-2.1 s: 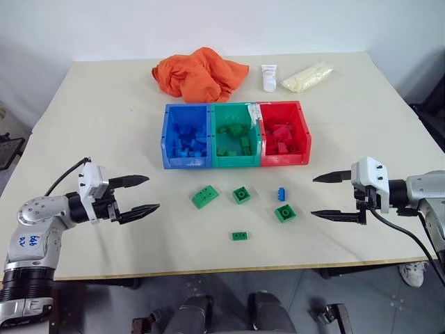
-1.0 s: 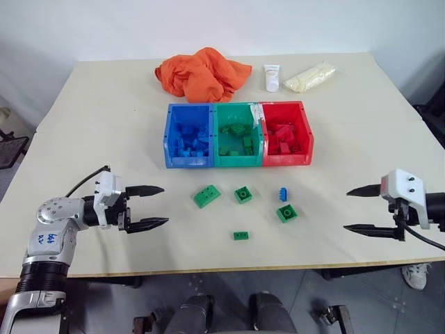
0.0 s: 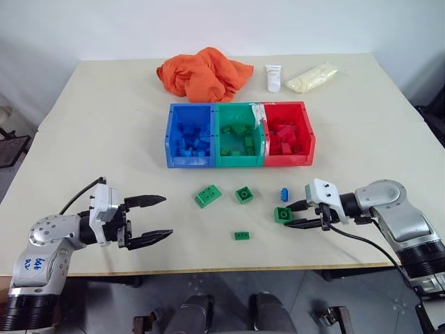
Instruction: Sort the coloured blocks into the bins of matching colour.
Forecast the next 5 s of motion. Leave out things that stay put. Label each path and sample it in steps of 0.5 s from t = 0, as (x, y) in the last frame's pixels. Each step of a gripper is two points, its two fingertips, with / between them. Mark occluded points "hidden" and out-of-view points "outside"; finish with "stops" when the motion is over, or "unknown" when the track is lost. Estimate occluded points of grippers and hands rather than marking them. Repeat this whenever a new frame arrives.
green square block: (283, 215) (265, 147) (228, 135) (229, 138) (227, 138) (230, 138) (231, 138) (224, 136) hidden hidden hidden
small blue block: (284, 195) (282, 194) (277, 193) (280, 193) (279, 193) (281, 194) (281, 194) (223, 141) (196, 142) (169, 144) (178, 143)
small narrow green block: (242, 236) (240, 236) (236, 237) (238, 236) (237, 235) (239, 235) (239, 235) (234, 236) (232, 237) (229, 237) (235, 236)
green square block: (244, 195) (242, 195) (237, 196) (240, 195) (238, 195) (241, 194) (241, 194) (235, 195) (232, 195) (229, 196) (236, 195)
large green rectangular block: (208, 196) (206, 196) (200, 198) (204, 197) (202, 197) (204, 197) (205, 196) (199, 198) (196, 198) (193, 199) (200, 198)
left gripper: (166, 199)/(173, 231) (168, 191)/(176, 223) (171, 179)/(179, 210) (169, 181)/(176, 212) (168, 182)/(176, 211) (170, 184)/(178, 214) (171, 186)/(179, 217) (174, 179)/(182, 210) stops
right gripper: (286, 207)/(284, 225) (264, 143)/(261, 159) (243, 114)/(232, 141) (280, 163)/(276, 197) (309, 184)/(305, 217) (287, 186)/(284, 209) (275, 189)/(273, 202) (222, 129)/(216, 147) (204, 116)/(195, 140) (186, 102)/(175, 134) (249, 149)/(242, 182)

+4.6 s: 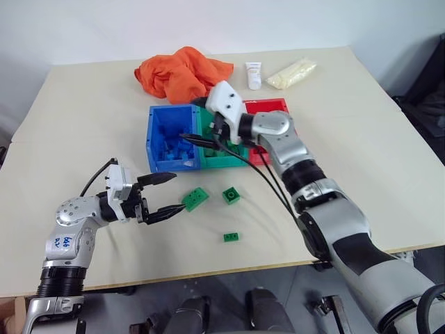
green square block: hidden (229, 138) (229, 138) (230, 138) (230, 138) (227, 138) (222, 138) (218, 138) (225, 138) (229, 138) (229, 138)
small blue block: (171, 144) (180, 143) (184, 143) (185, 142) (185, 142) (182, 143) (175, 143) (172, 144) (179, 143) (184, 143) (184, 143)
small narrow green block: (231, 237) (236, 236) (238, 236) (239, 236) (239, 235) (239, 186) (233, 134) (226, 131) (232, 131) (236, 131) (236, 131)
green square block: (231, 196) (237, 195) (240, 195) (241, 195) (241, 195) (239, 194) (234, 195) (232, 195) (237, 195) (240, 194) (240, 195)
large green rectangular block: (195, 199) (201, 198) (204, 197) (205, 197) (205, 197) (203, 197) (198, 198) (196, 199) (200, 197) (204, 197) (204, 197)
left gripper: (177, 175)/(186, 205) (174, 180)/(183, 210) (174, 186)/(182, 216) (172, 195)/(180, 226) (170, 198)/(180, 229) (172, 190)/(182, 219) (174, 179)/(184, 209) (176, 175)/(186, 204) (177, 174)/(186, 204) (176, 176)/(183, 206) (174, 179)/(181, 209)
right gripper: (191, 102)/(179, 135) (264, 160)/(258, 193) (283, 199)/(284, 232) (253, 216)/(257, 250) (235, 227)/(238, 245) (235, 181)/(235, 190) (238, 119)/(231, 136) (245, 109)/(233, 137) (274, 149)/(268, 180) (294, 191)/(292, 222) (261, 185)/(260, 214)

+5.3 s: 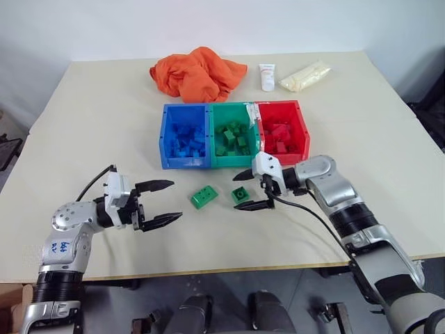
green square block: (229, 138) (227, 138) (225, 138) (218, 138) (219, 148) (223, 152) (228, 154) (232, 154) (232, 154) (232, 155) hidden
small blue block: (184, 143) (182, 143) (179, 143) (173, 144) (176, 156) (181, 159) (187, 159) (191, 159) (191, 159) hidden hidden
small narrow green block: (236, 131) hidden hidden (226, 129) (225, 141) (229, 145) (234, 147) (238, 148) (238, 148) (238, 148) (237, 141)
green square block: (240, 195) (237, 163) (234, 124) (226, 150) (226, 160) (229, 164) (234, 164) (238, 165) (238, 165) (238, 165) (242, 155)
large green rectangular block: (204, 197) (203, 197) (200, 198) (196, 198) (197, 207) (201, 207) (205, 207) (209, 207) (212, 208) (223, 153) (227, 154)
left gripper: (175, 182)/(183, 214) (173, 183)/(182, 214) (172, 182)/(181, 213) (172, 181)/(182, 212) (159, 185)/(169, 216) (125, 214)/(138, 245) (166, 203)/(177, 231) (199, 196)/(208, 220) (209, 201)/(215, 216) (216, 148)/(228, 161) (225, 126)/(243, 144)
right gripper: (232, 180)/(234, 207) (226, 153)/(225, 174) (223, 115)/(218, 131) (227, 104)/(213, 132) (257, 151)/(259, 185) (282, 168)/(284, 200) (275, 171)/(275, 204) (275, 172)/(272, 205) (284, 173)/(279, 206) (292, 174)/(284, 207) (296, 173)/(286, 205)

